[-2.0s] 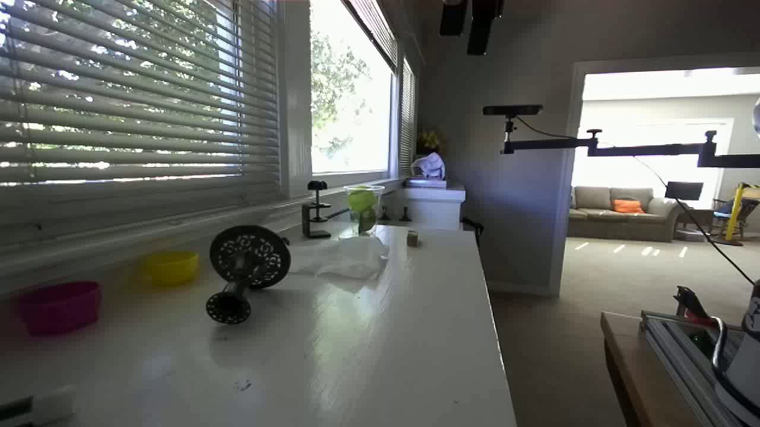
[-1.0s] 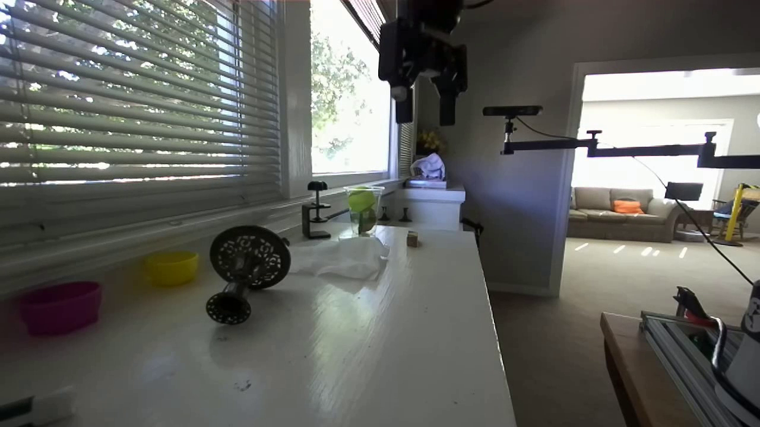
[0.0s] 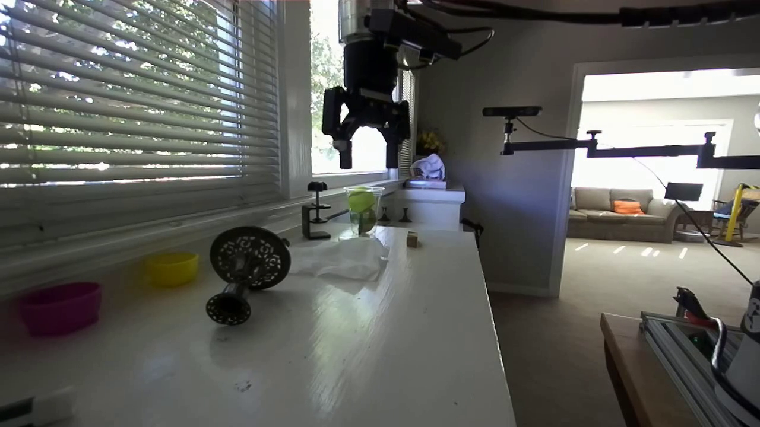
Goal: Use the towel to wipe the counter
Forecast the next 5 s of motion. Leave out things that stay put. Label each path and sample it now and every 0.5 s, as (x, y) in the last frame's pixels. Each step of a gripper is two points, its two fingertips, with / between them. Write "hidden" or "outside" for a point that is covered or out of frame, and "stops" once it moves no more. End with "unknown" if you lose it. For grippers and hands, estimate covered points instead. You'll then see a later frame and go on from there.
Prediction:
white paper towel: (343, 257) (343, 257) (343, 257) (343, 257) (343, 257) (343, 257) (342, 256) (337, 261) (330, 267) (352, 254) (345, 262)
gripper: (390, 169)/(348, 170) (379, 204)/(344, 209) (376, 228)/(345, 236) (365, 242)/(337, 252) (361, 245)/(337, 253) (361, 245)/(337, 253) (355, 251)/(347, 253) (345, 255)/(344, 255) (330, 259)/(330, 259) (365, 257)/(365, 257) (358, 261)/(358, 261)

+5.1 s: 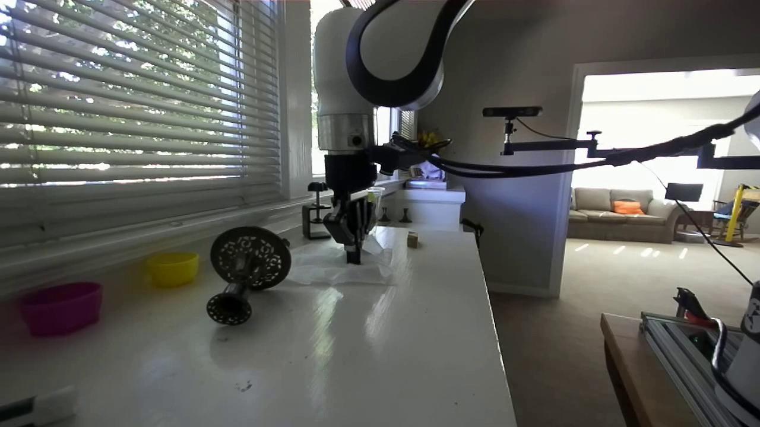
white paper towel: (343, 263) (339, 269) (360, 255) (353, 258) (346, 261) (347, 261) (362, 255) (357, 258) (333, 266) (350, 263) (368, 259)
gripper: (355, 263)/(354, 263) (349, 269)/(349, 269) (376, 257)/(375, 257) (375, 256)/(374, 256) (350, 254)/(350, 254) (356, 252)/(356, 252) (376, 250)/(376, 250) (370, 249)/(370, 249) (332, 244)/(331, 244) (350, 248)/(349, 248) (384, 248)/(383, 248)

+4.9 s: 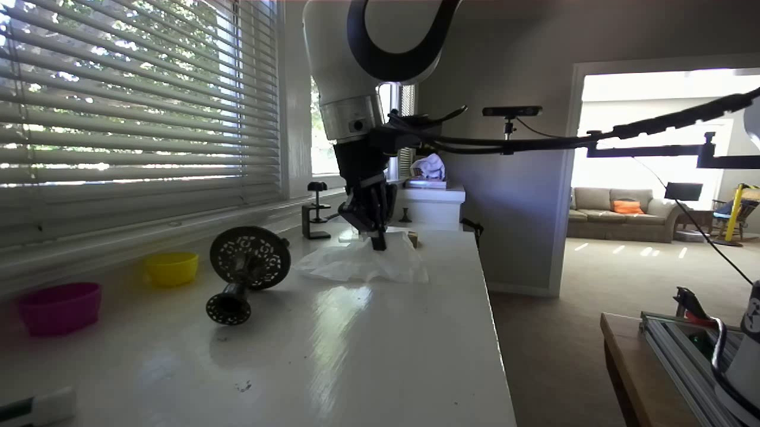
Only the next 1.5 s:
gripper: (381, 248)/(380, 248) (392, 249)/(391, 249) (389, 248)/(386, 250) (380, 212)/(357, 221)

